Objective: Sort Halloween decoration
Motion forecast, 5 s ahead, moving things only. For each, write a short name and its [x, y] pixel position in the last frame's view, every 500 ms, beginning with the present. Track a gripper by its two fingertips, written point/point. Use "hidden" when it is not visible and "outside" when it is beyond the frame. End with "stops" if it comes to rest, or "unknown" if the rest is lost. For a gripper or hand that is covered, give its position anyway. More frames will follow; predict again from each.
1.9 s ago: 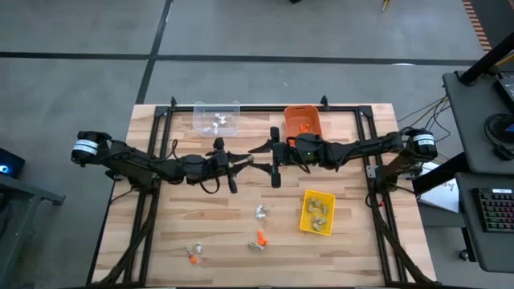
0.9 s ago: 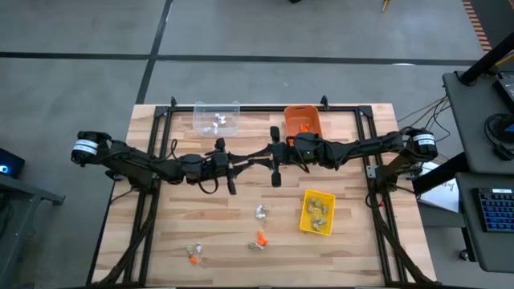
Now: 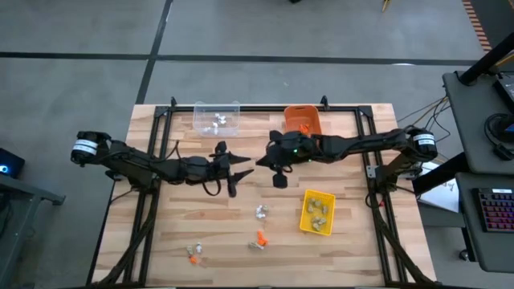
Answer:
robot's left gripper: [251, 160]/[254, 170] [249, 178]/[250, 187] [251, 185]/[252, 193] [245, 180]/[245, 190] [249, 178]/[249, 188] stops
robot's right gripper: [256, 163]/[256, 163] [275, 173]/[275, 173] [278, 189]/[278, 188] [269, 190]/[269, 179] [270, 202]/[270, 190] [273, 204]/[270, 192] [271, 201]/[269, 190] [270, 200]/[268, 191] [269, 200]/[268, 193] [268, 198]/[267, 193] [265, 197]/[265, 193]

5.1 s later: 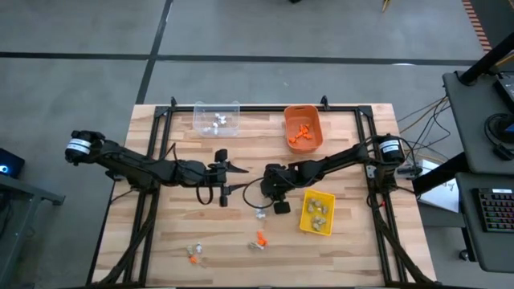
robot's left gripper: [249, 173]/[249, 184] [242, 168]/[243, 179] [239, 167]/[240, 178] [240, 170]/[240, 180] [245, 178]/[246, 188] [234, 158]/[237, 167] [227, 150]/[230, 158] stops
robot's right gripper: [266, 196]/[265, 193] [280, 196]/[280, 192] [313, 205]/[313, 202] [318, 210]/[319, 202] [292, 203]/[291, 195] [268, 204]/[267, 195] [259, 210]/[257, 203] [260, 212]/[258, 205] [257, 208]/[255, 201] [255, 205]/[253, 198] [255, 205]/[255, 203]

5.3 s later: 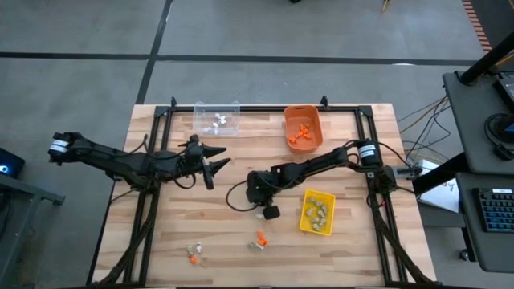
white ghost decoration: hidden [223, 139] [225, 128] [228, 111] [230, 114] [234, 123] stops
robot's left gripper: [226, 150]/[230, 158] [211, 138]/[215, 148] [204, 133]/[207, 143] [204, 133]/[207, 143] [204, 134]/[208, 144] [207, 137]/[210, 147] [222, 159]/[224, 167] [227, 184]/[229, 191] [207, 206]/[211, 215] [196, 234]/[195, 244] [201, 239]/[198, 249]
robot's right gripper: [254, 203]/[254, 202] [230, 168]/[230, 167] [222, 111]/[222, 110] [228, 106]/[229, 105] [227, 108]/[228, 105] [226, 101]/[228, 95] [252, 113]/[254, 107] [284, 147]/[285, 143] [293, 169]/[293, 165] [294, 174]/[293, 171] [294, 174]/[293, 171]

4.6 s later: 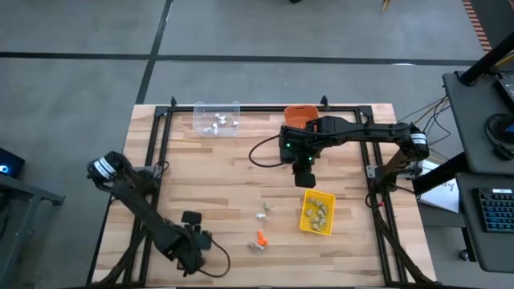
robot's left gripper: [198, 236]/[196, 247] [200, 239]/[198, 249] [205, 230]/[203, 240] [201, 234]/[197, 243] [207, 235]/[203, 244] [207, 236]/[207, 237] [213, 222]/[213, 222] [222, 158]/[222, 158] [214, 117]/[214, 117] stops

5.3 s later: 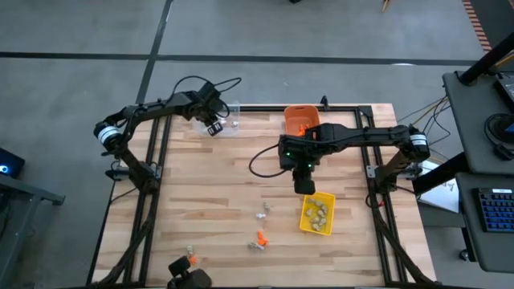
robot's left gripper: [212, 116]/[213, 118] [223, 118]/[225, 121] [238, 141]/[239, 144] [237, 158]/[238, 161] [236, 171]/[237, 175] [234, 172]/[235, 175] [229, 167]/[230, 171] [230, 176]/[230, 180] [229, 181]/[230, 185] stops
robot's right gripper: [294, 181]/[294, 177] [287, 184]/[287, 181] [279, 198]/[278, 195] [271, 200]/[271, 197] [266, 197]/[267, 193] [267, 199]/[268, 196] [271, 205]/[272, 203] [267, 206]/[269, 204] [266, 201]/[267, 200] [265, 205]/[269, 200] [263, 203]/[270, 196]

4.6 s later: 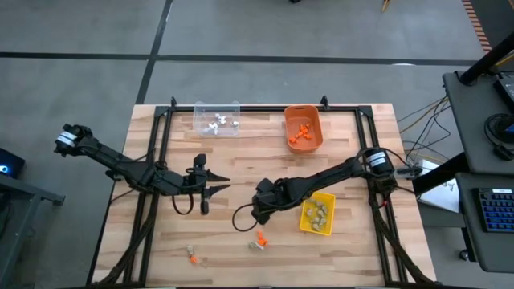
robot's right gripper: [264, 205]/[270, 199] [262, 203]/[269, 197] [264, 204]/[272, 197] [264, 205]/[271, 199] [268, 204]/[274, 199] [267, 204]/[273, 199] [267, 204]/[272, 199] [268, 202]/[269, 200] [273, 214]/[274, 213] [287, 214]/[287, 208] [290, 218]/[289, 207]

